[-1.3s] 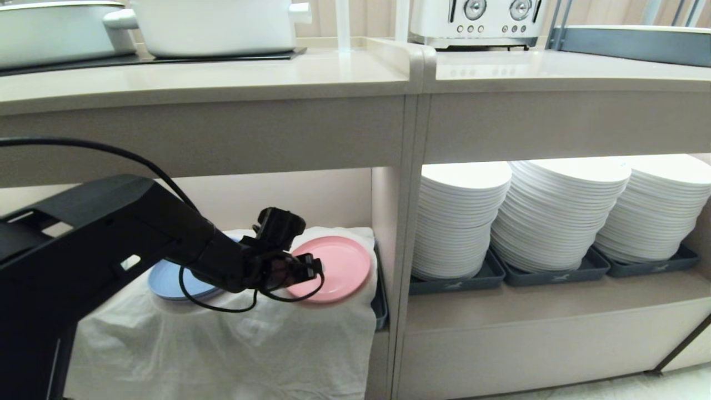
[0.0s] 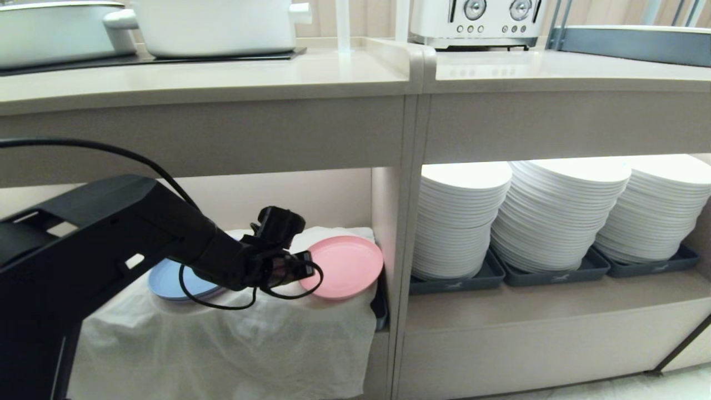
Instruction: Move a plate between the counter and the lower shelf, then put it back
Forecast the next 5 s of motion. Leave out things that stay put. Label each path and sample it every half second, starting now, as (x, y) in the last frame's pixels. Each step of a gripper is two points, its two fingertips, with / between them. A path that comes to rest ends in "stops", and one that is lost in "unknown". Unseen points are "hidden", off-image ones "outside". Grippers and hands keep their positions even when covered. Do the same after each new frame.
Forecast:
pink plate: (340, 267) (332, 279) (323, 291) (315, 303) (307, 311) (299, 319) (286, 337) (271, 352) (260, 362) (246, 374) (230, 384)
robot's left gripper: (300, 272)/(301, 271) (292, 281)/(294, 281) (279, 299)/(280, 298) (267, 311)/(268, 310) (258, 316)/(260, 315) (247, 324)/(248, 323) (228, 343)/(230, 342) (212, 357)/(214, 356) (195, 373)/(197, 372) (178, 388)/(180, 386) outside

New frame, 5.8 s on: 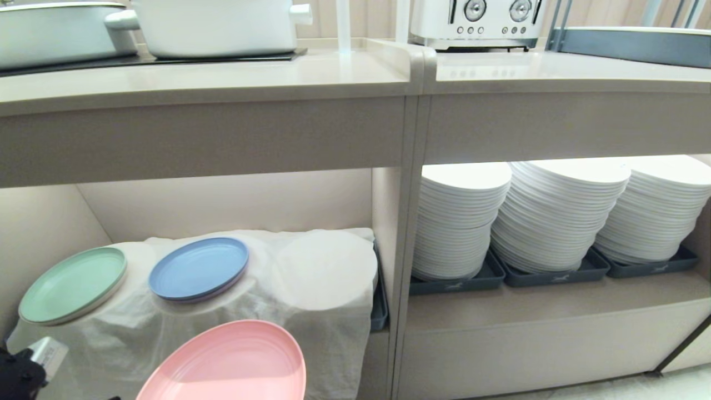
pink plate: (218, 389) (211, 394) (204, 396) (196, 399) stops

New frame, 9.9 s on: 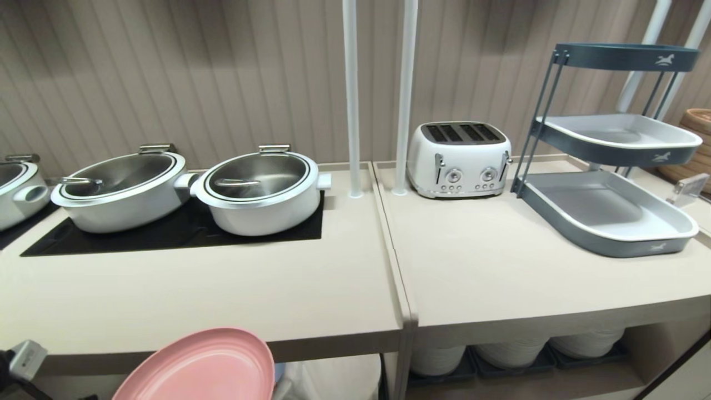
pink plate: (188, 397) (187, 396) (187, 395) (187, 394) (187, 393) (188, 392) (188, 393) (198, 363) (208, 332) (228, 308) (242, 304)
robot's left gripper: outside outside outside outside outside outside outside (126, 382)/(128, 381) (140, 349)/(142, 348) (169, 314)/(171, 313) (188, 310)/(190, 309)

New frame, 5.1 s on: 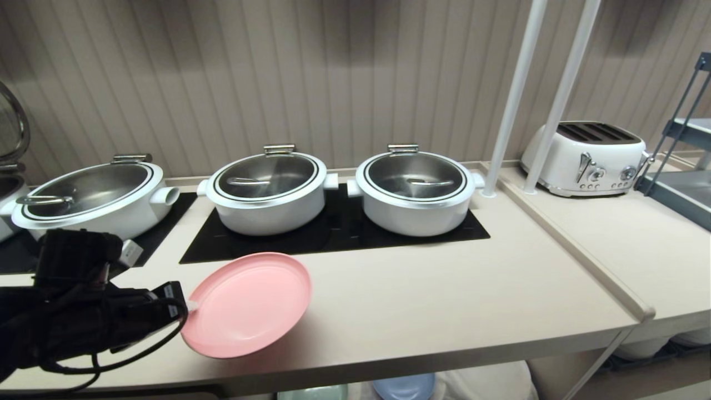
pink plate: (246, 306) (254, 301) (258, 309) (264, 310) stops
robot's left gripper: (192, 308)/(194, 307) (204, 304)/(205, 303) (209, 312)/(211, 312) (218, 308)/(219, 308) (221, 313)/(222, 312) (221, 314)/(224, 313) (209, 311)/(238, 298) (201, 308)/(241, 291) (191, 302)/(235, 282) (185, 305)/(212, 294) (159, 303)/(161, 303)

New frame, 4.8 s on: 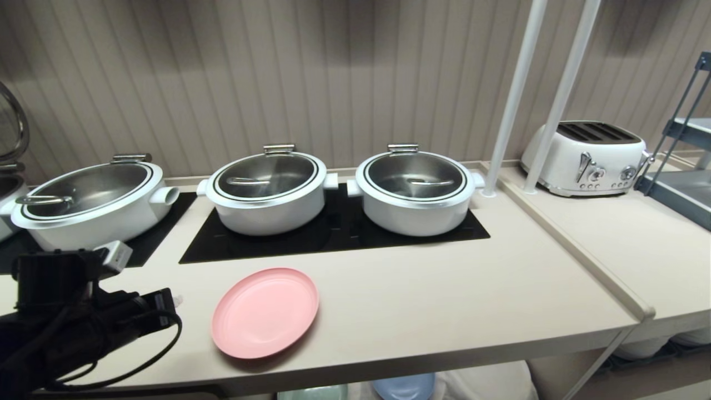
robot's left gripper: (179, 300)/(180, 299) (135, 310)/(136, 309) (103, 349)/(105, 349) outside outside outside stops

